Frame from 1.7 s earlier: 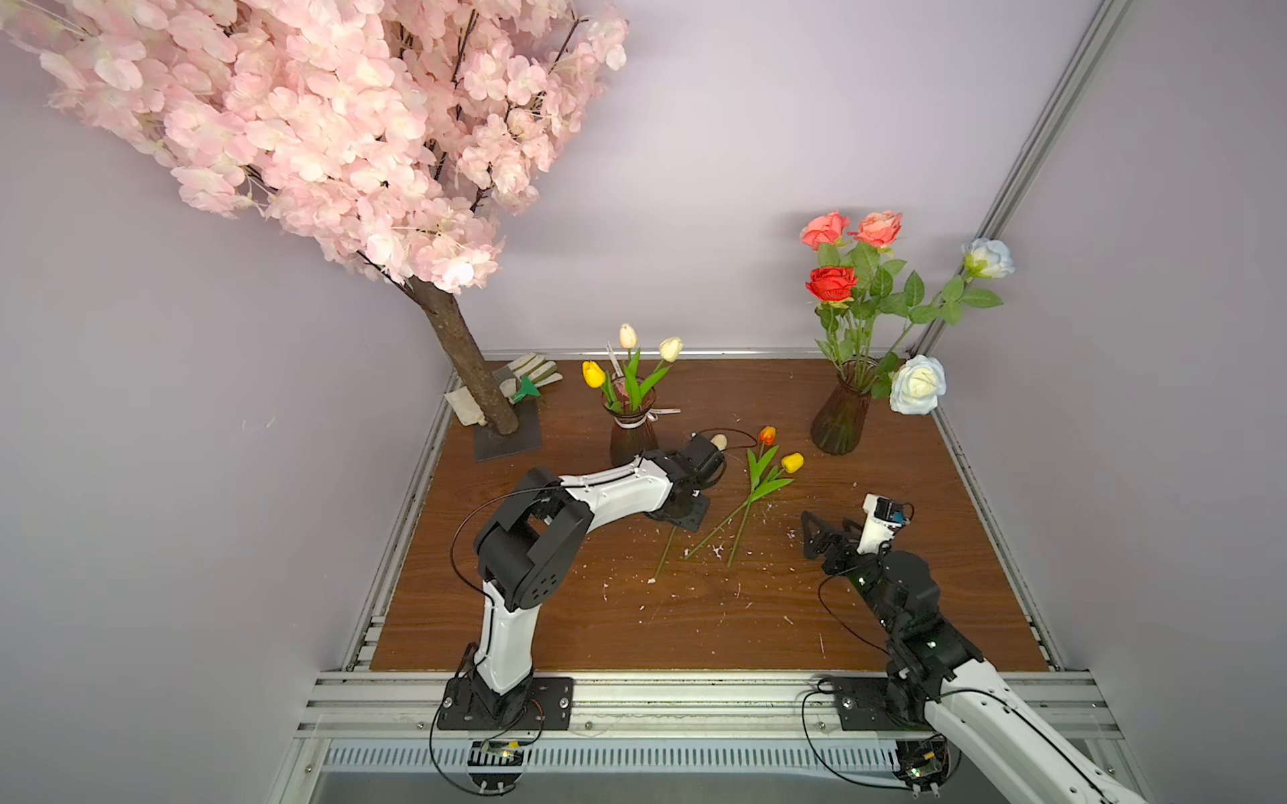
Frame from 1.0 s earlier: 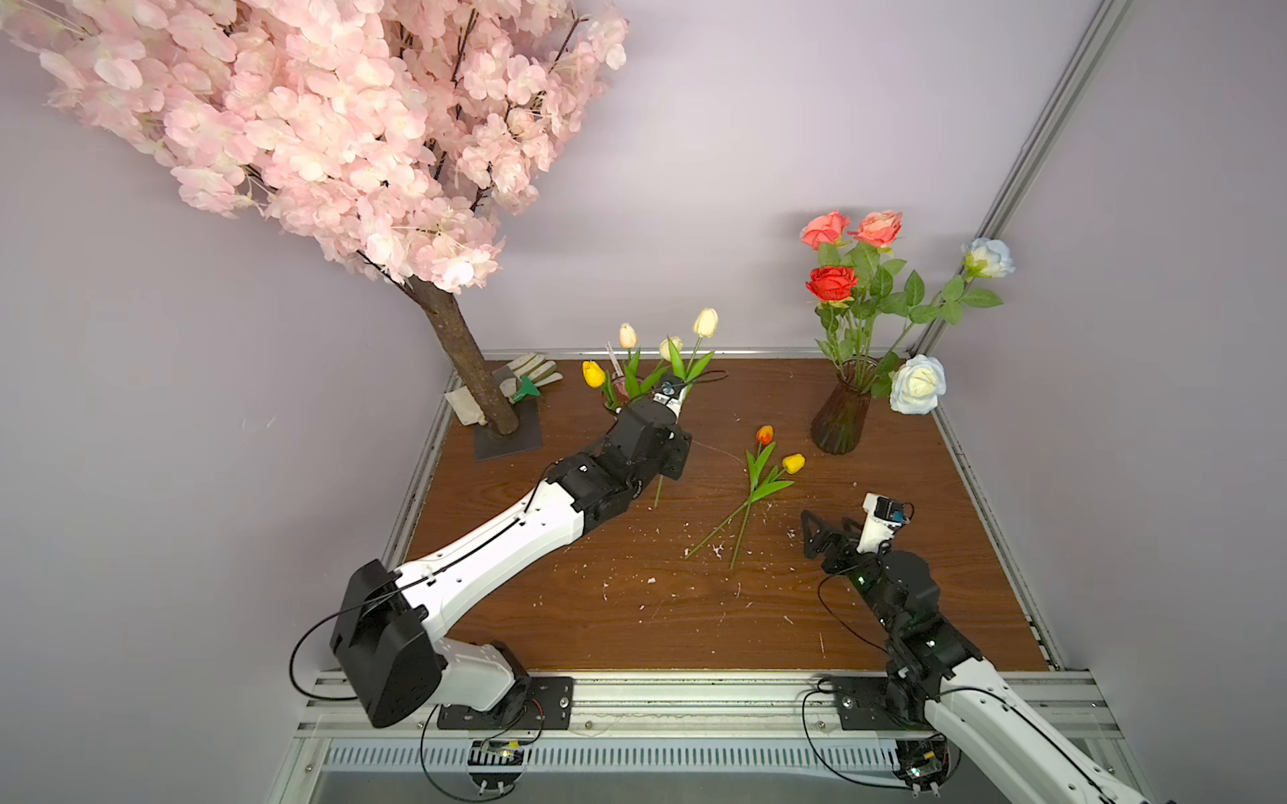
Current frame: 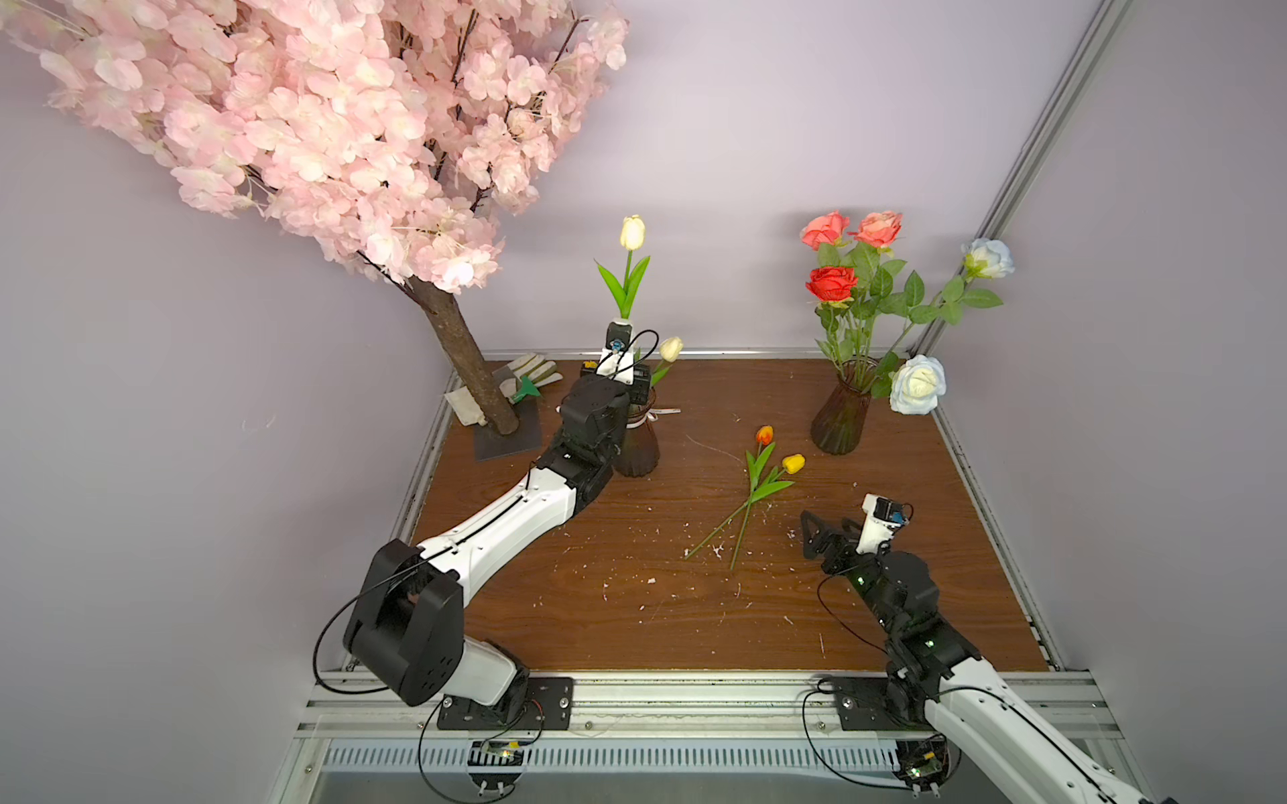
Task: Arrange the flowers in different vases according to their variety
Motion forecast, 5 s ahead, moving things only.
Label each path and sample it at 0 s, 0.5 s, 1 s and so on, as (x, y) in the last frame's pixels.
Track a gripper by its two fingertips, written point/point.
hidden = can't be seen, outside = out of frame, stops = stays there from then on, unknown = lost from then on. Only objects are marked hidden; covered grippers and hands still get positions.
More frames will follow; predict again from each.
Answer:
white tulip: (625, 314) (634, 361) (640, 396) stops
orange tulip: (752, 488) (752, 488) (752, 488) (752, 488) (752, 488) (752, 488) (752, 488) (753, 488) (757, 484) (755, 457) (746, 427)
robot's left gripper: (627, 338)/(627, 338) (609, 357)/(634, 360) (623, 381)/(664, 390) (661, 449)/(703, 464) (716, 487)/(748, 500) (739, 518)/(754, 525) (746, 520)/(758, 525) (750, 510)/(761, 515) (752, 510)/(752, 510) (749, 483)/(749, 483) (738, 466)/(739, 466)

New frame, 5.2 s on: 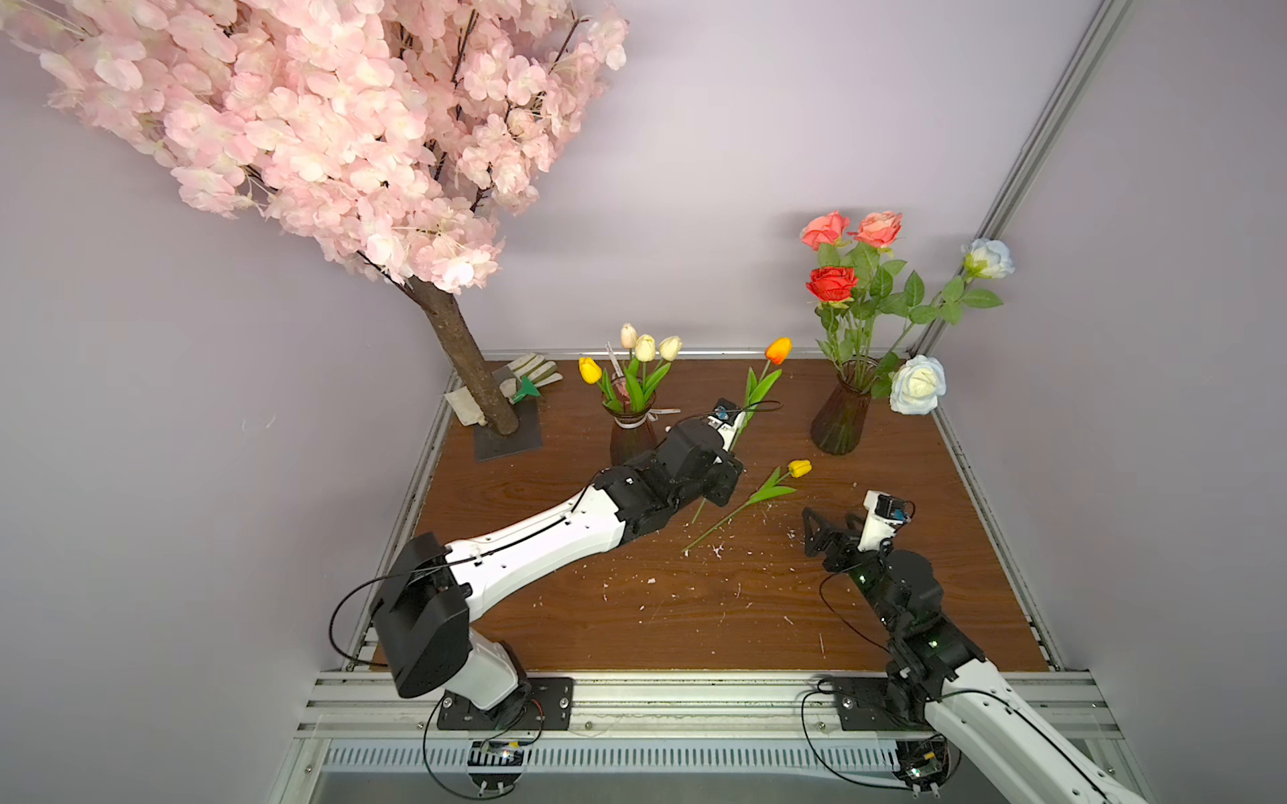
orange tulip: (742, 418) (680, 353) (627, 305) (607, 293) (616, 344) (624, 392) stops
robot's left gripper: (732, 455)/(733, 455) (691, 409)/(691, 409) (622, 348)/(622, 348) (616, 328)/(616, 328) (614, 345)/(633, 346) (595, 346)/(636, 349) (644, 415)/(693, 433) (675, 459)/(718, 481) (706, 466)/(742, 489) (712, 483)/(745, 507) (717, 485)/(747, 509)
robot's right gripper: (805, 510)/(844, 514) (802, 510)/(841, 513) (801, 510)/(840, 513) (801, 510)/(840, 513) (802, 510)/(840, 513) (800, 513)/(839, 514) (789, 517)/(824, 512) (776, 525)/(811, 528) (802, 502)/(835, 514) (835, 497)/(869, 511) (835, 500)/(872, 515)

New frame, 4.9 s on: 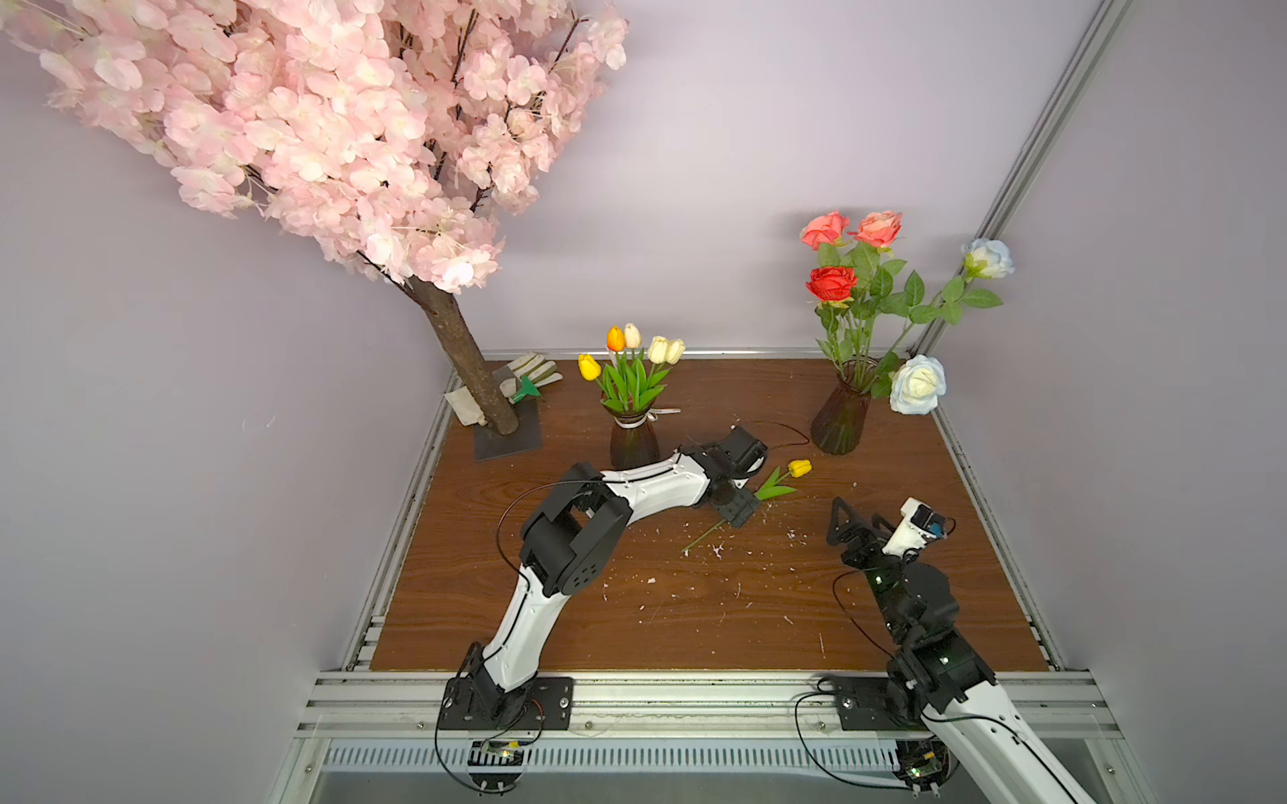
yellow tulip: (752, 503) (750, 497) (744, 494) (736, 496) (732, 498) (731, 497) (728, 474) (712, 436) (647, 376) (610, 312) (611, 324)
robot's left gripper: (716, 485)/(747, 510) (725, 486)/(744, 503) (732, 495)/(739, 500) (724, 504)/(728, 507) (721, 503)/(727, 508) (727, 505)/(727, 506) (726, 484)/(726, 484) (705, 453)/(705, 453) (648, 401)/(649, 401) (613, 332)/(613, 332) (616, 335)/(616, 335)

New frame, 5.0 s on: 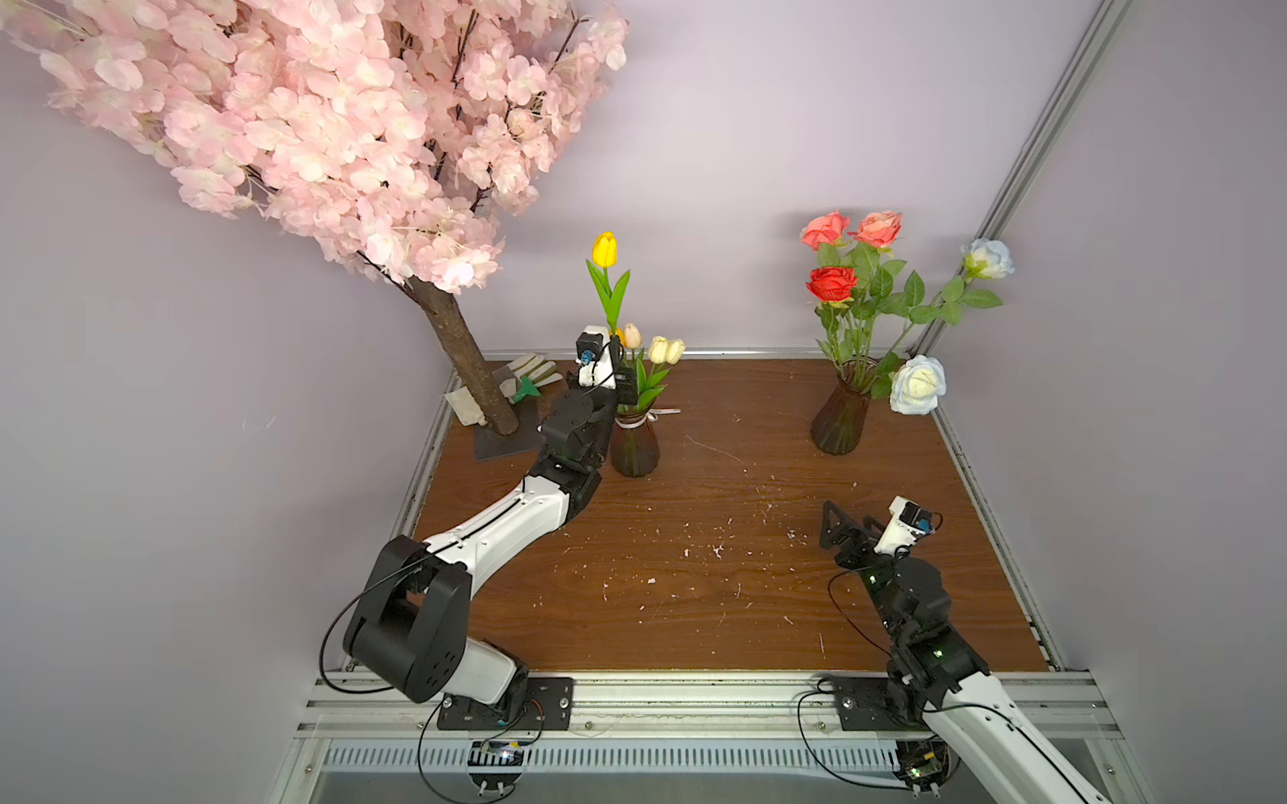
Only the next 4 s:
yellow tulip: (611, 326) (627, 394) stops
robot's left gripper: (617, 338)/(617, 338) (593, 351)/(629, 354) (571, 383)/(622, 387) (547, 455)/(590, 459) (551, 486)/(598, 482) (507, 486)/(556, 478) (510, 480)/(559, 477) (503, 464)/(552, 460) (507, 462)/(555, 460)
robot's right gripper: (826, 504)/(863, 516) (814, 509)/(852, 516) (803, 487)/(839, 481) (806, 486)/(849, 471) (819, 504)/(869, 497) (855, 478)/(912, 484) (854, 484)/(908, 493) (852, 477)/(903, 485) (844, 459)/(895, 464)

